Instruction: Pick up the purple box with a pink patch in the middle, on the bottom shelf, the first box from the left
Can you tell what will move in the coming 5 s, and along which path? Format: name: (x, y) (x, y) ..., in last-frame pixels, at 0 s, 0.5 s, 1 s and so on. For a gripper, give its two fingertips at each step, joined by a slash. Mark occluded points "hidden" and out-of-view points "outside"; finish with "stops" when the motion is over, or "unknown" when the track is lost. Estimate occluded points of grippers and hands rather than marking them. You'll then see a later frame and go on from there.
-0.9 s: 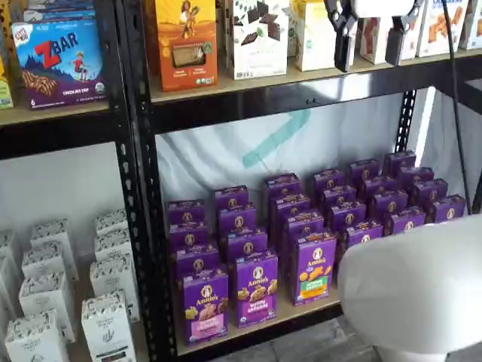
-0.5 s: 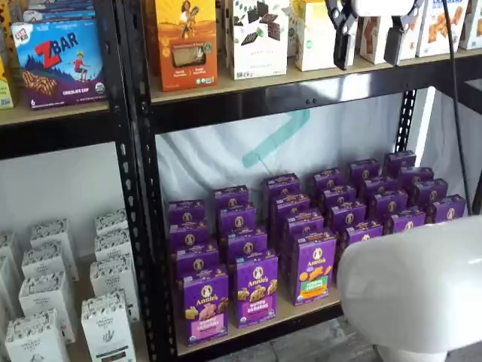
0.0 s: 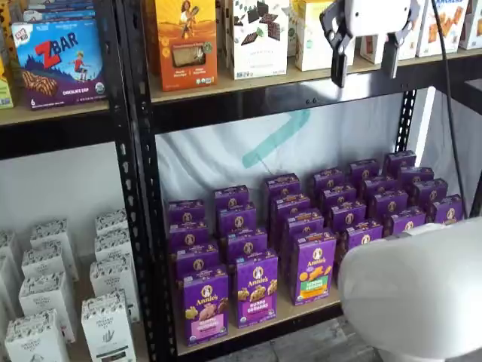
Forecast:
white gripper with black fingers: (340, 87)/(391, 78) (328, 118)/(376, 110) (316, 150)/(361, 141) (300, 186)/(344, 179) (284, 216)/(326, 209) (268, 247)/(308, 238) (251, 272)/(292, 264) (238, 289)/(279, 281) (233, 289)/(271, 280) (230, 283)/(264, 275) (225, 277)/(257, 270)

